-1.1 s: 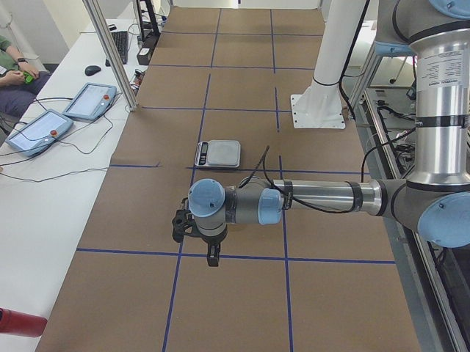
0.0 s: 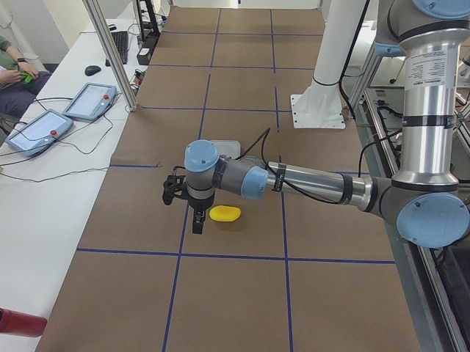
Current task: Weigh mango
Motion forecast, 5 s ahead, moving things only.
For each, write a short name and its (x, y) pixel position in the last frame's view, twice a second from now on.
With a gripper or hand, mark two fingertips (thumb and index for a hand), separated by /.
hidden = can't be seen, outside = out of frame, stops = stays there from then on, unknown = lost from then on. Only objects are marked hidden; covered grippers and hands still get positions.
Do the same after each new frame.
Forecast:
yellow mango: (225, 213) (225, 213) (225, 213) (225, 213) (225, 213) (225, 213) (218, 192) (211, 170) (211, 143) (219, 144) (222, 147)
black robot gripper: (197, 233)/(199, 221) (205, 228)/(207, 216) (214, 222)/(216, 211) (219, 222)/(220, 211) (222, 223)/(223, 212) (225, 223)/(226, 212) (218, 201)/(219, 191) (211, 179)/(211, 169) (212, 152)/(213, 143) (220, 151)/(220, 143) (222, 154)/(222, 146)
human hand on the left: (18, 72)/(22, 76) (22, 75)/(26, 79) (26, 77)/(31, 81) (26, 78)/(31, 82) stops

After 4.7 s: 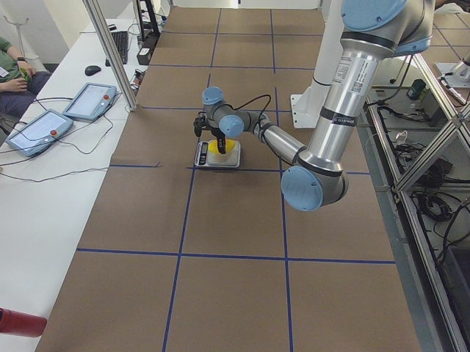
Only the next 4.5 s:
black robot gripper: (222, 154)/(222, 146) (221, 154)/(222, 145) (211, 155)/(213, 147) (188, 164)/(192, 158) (186, 196)/(191, 190) (184, 229)/(190, 222) (182, 257)/(188, 249) (184, 260)/(187, 251) (185, 263)/(187, 253) (186, 265)/(188, 254)

